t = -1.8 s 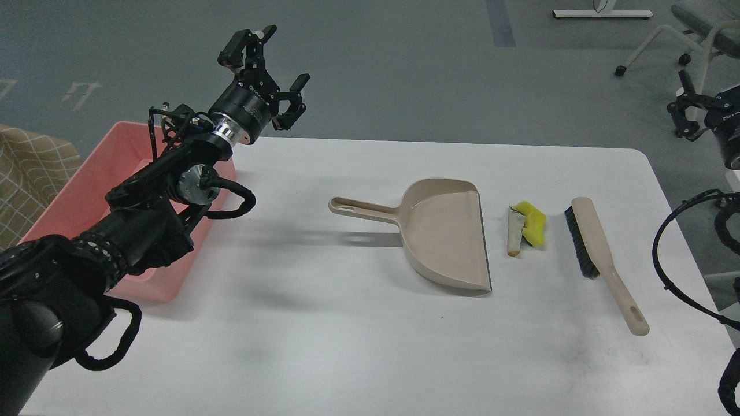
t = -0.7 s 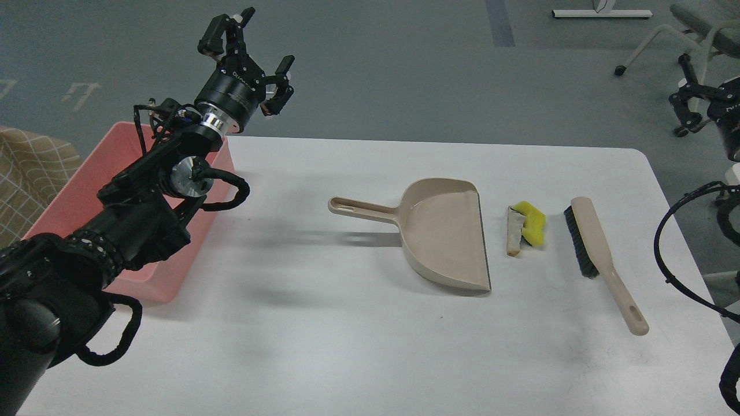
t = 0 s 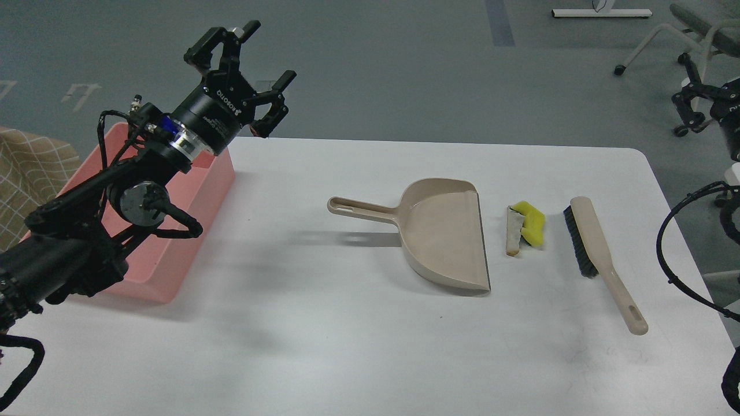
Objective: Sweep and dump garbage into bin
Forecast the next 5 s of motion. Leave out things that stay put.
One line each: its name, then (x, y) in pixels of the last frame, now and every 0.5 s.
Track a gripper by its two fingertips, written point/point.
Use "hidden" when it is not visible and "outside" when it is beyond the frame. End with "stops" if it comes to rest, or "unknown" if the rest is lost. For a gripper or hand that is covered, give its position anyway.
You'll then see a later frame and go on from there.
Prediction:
beige dustpan: (435, 229) (435, 229) (435, 229) (435, 229) (435, 229) (435, 229) (434, 233) (433, 238) (424, 229) (411, 218) (406, 212)
robot's left gripper: (252, 29)/(284, 73) (314, 138)/(320, 174) (319, 165)/(317, 195) (315, 182)/(311, 210) (330, 191)/(325, 217) (341, 189)/(335, 215) (345, 198)/(342, 212) (346, 202)/(346, 202) (341, 187)/(341, 187) (325, 174)/(325, 174) (322, 172)/(322, 172)
robot's right gripper: outside/(691, 61) outside/(692, 66) outside/(698, 69) outside/(695, 69) outside/(699, 73) outside/(697, 73) outside/(696, 77) outside/(694, 76) outside/(712, 76) (611, 145)/(645, 155) (596, 220)/(637, 219)

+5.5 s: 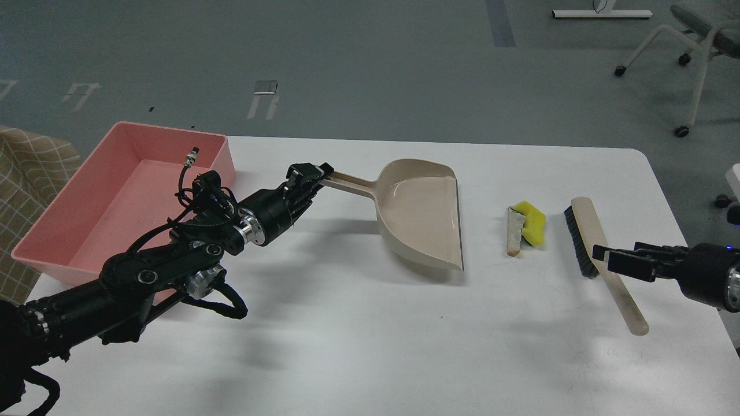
beige dustpan: (408, 208) (415, 211) (421, 214) (421, 214) (416, 215) (416, 215) (419, 204) (391, 125) (288, 75) (136, 104) (64, 137)
beige hand brush: (600, 257) (600, 257) (600, 257) (601, 255) (579, 244) (500, 223) (498, 162) (595, 155) (654, 170) (646, 172) (639, 164)
yellow sponge piece: (531, 223) (531, 223) (531, 223) (531, 223) (523, 221) (467, 220) (440, 193) (409, 110) (291, 69) (124, 106) (78, 147)
bread slice piece: (515, 232) (515, 232) (515, 232) (515, 232) (510, 232) (469, 231) (449, 210) (425, 129) (319, 82) (162, 114) (107, 157)
robot's left gripper: (322, 171)/(322, 171) (332, 176)/(332, 176) (335, 177)/(335, 177) (332, 176)/(332, 176) (326, 179)/(326, 179) (335, 179)/(335, 179) (330, 175)/(330, 175) (301, 127)/(301, 127) (178, 83)/(178, 83) outside outside
robot's right gripper: (596, 255)/(634, 252) (606, 275)/(646, 276) (594, 280)/(616, 281) (602, 279)/(602, 279) (587, 269)/(587, 269) (517, 258)/(517, 258) (492, 190)/(492, 190) (615, 167)/(615, 167) (655, 200)/(655, 200) (648, 195)/(648, 195) (630, 188)/(630, 188)

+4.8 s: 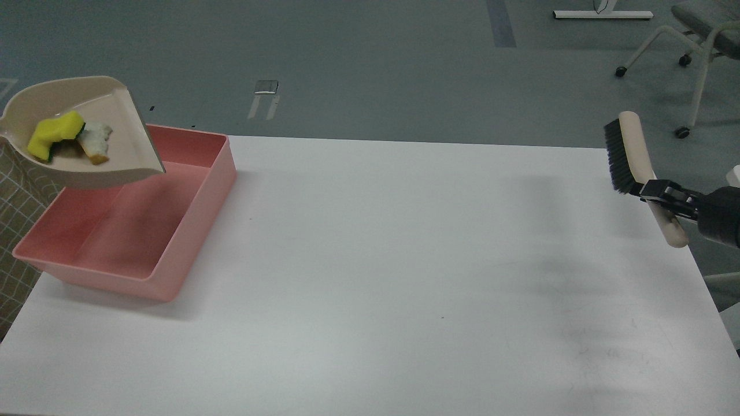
beige dustpan: (67, 132) (61, 142) (55, 152) (81, 120) (228, 29) (404, 124) (411, 177) (419, 201) (430, 225) (428, 231) (421, 234)
beige hand brush: (639, 170) (639, 158) (638, 147) (650, 142) (695, 149) (675, 159) (682, 197) (651, 227) (631, 241) (623, 241) (616, 251)
yellow sponge piece: (54, 134) (103, 161) (151, 188) (194, 192) stops
bread slice piece: (95, 142) (119, 171) (144, 200) (165, 213) (163, 215) hidden (162, 215) stops
robot's left gripper: outside outside outside outside outside (304, 84)/(304, 84) (311, 144)/(311, 144) (324, 175)/(324, 175) (340, 188)/(340, 188) (339, 190)/(337, 198) (329, 177)/(323, 203)
robot's right gripper: (639, 194)/(639, 194) (631, 171)/(631, 171) (636, 167)/(636, 167) (645, 166)/(645, 166) (694, 175)/(694, 175) (672, 180)/(672, 180) (687, 219)/(687, 219) (650, 248)/(650, 248) (630, 265)/(632, 266) (619, 263)/(629, 266) (610, 264)/(639, 273)

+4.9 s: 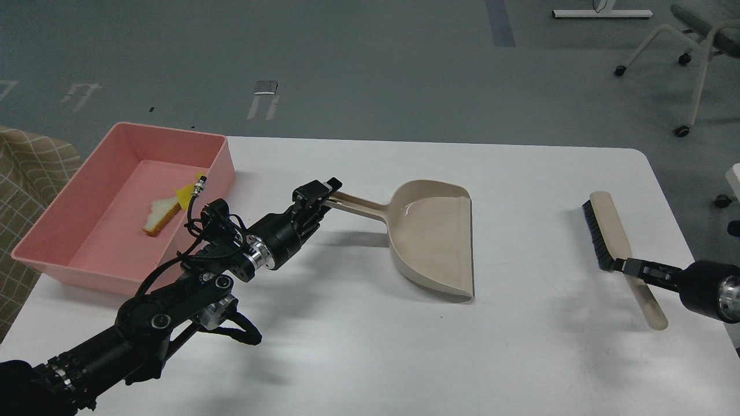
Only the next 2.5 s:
robot's left gripper: (331, 178)/(325, 203) (302, 171)/(297, 203) (253, 139)/(258, 176) (180, 22)/(211, 69) outside/(162, 32) outside/(161, 28)
robot's right gripper: (612, 266)/(638, 274) (619, 258)/(655, 272) (673, 165)/(704, 190) outside outside/(690, 1) outside

